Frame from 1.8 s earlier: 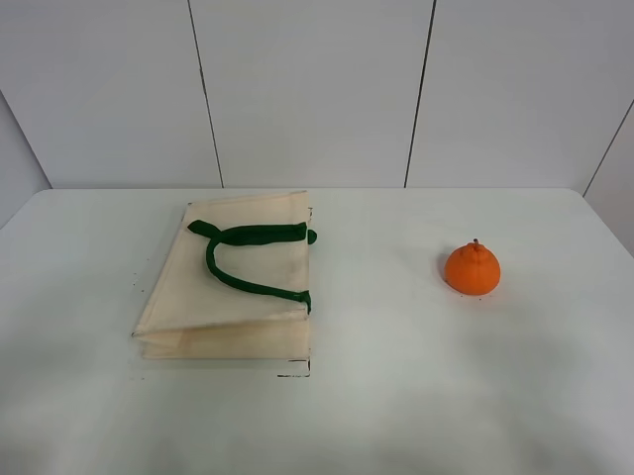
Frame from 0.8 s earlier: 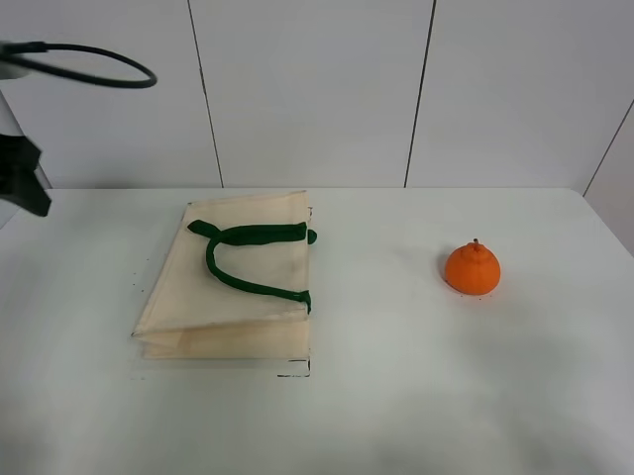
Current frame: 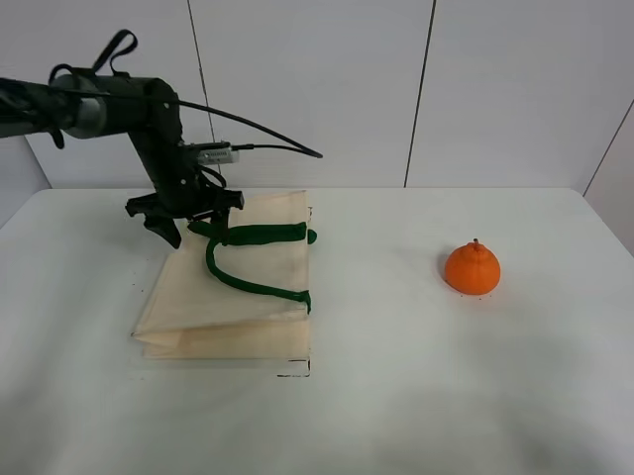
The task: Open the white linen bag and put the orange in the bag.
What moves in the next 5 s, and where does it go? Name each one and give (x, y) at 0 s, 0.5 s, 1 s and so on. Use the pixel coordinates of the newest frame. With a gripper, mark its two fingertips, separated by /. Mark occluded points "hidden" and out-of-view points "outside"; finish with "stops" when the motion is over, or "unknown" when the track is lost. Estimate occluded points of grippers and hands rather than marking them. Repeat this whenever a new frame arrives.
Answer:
white linen bag with green handles: (236, 279) (236, 279) (235, 278) (229, 261) (238, 245) (247, 236) stops
orange: (472, 269) (472, 269) (472, 269) (472, 269) (472, 269) (472, 269) (474, 269) (473, 251) (455, 202) (341, 170) (269, 201)
left gripper: (176, 247)/(224, 241) (193, 273)/(237, 269) (206, 261)/(220, 259) (184, 129)/(194, 128) (172, 67)/(184, 65) (169, 54)/(181, 52) stops
right gripper: outside outside outside outside outside (541, 252)/(597, 261) (462, 247)/(522, 244) (443, 252)/(495, 245) (441, 200)/(473, 193) (330, 168)/(357, 161) (245, 195)/(293, 195)

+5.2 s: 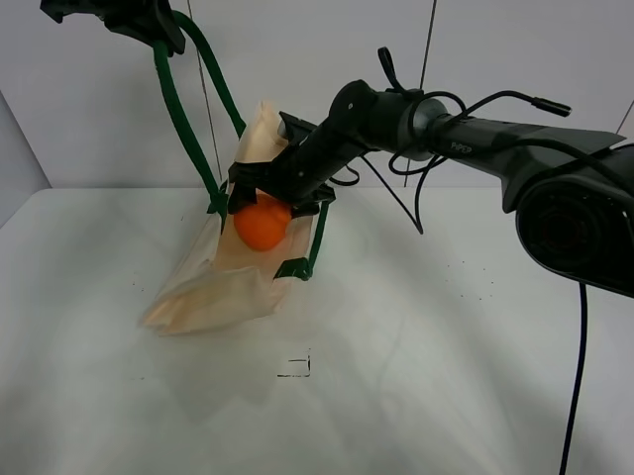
white linen bag with green handles: (245, 234) (251, 243) (253, 242) (252, 242) (251, 241) (250, 241) (249, 241) (249, 241) (253, 249) (253, 271) (254, 280)
orange: (262, 221) (242, 261) (242, 261) (241, 260) (241, 259) (240, 259) (240, 258) (240, 258) (243, 263) hidden hidden
left gripper: (169, 54)/(181, 52) (170, 55)/(182, 53) (170, 55)/(182, 54) (170, 55)/(182, 54) (170, 55)/(182, 54) (170, 55)/(182, 54) (170, 55)/(182, 54) (170, 55)/(182, 54) (174, 81)/(186, 80) (211, 172)/(243, 168) (196, 214)/(235, 209)
right gripper: (232, 213)/(289, 216) (324, 208)/(382, 197) (427, 191)/(484, 184) (465, 207)/(528, 203) outside outside outside outside outside outside outside

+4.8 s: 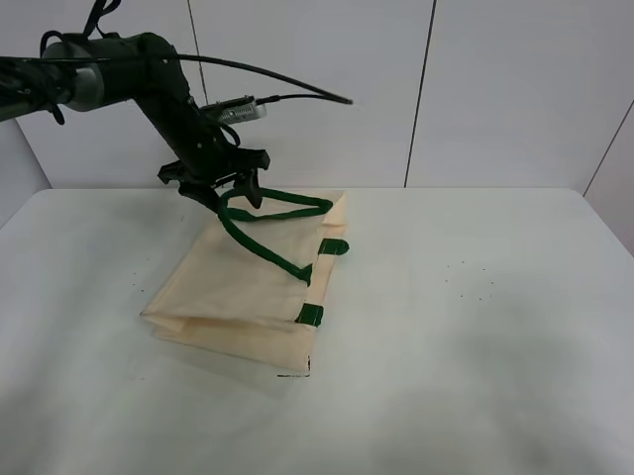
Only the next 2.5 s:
left gripper: (221, 213)/(259, 208) (144, 216)/(185, 212) (91, 224)/(137, 220) (50, 258)/(99, 254) (0, 296)/(48, 293) outside

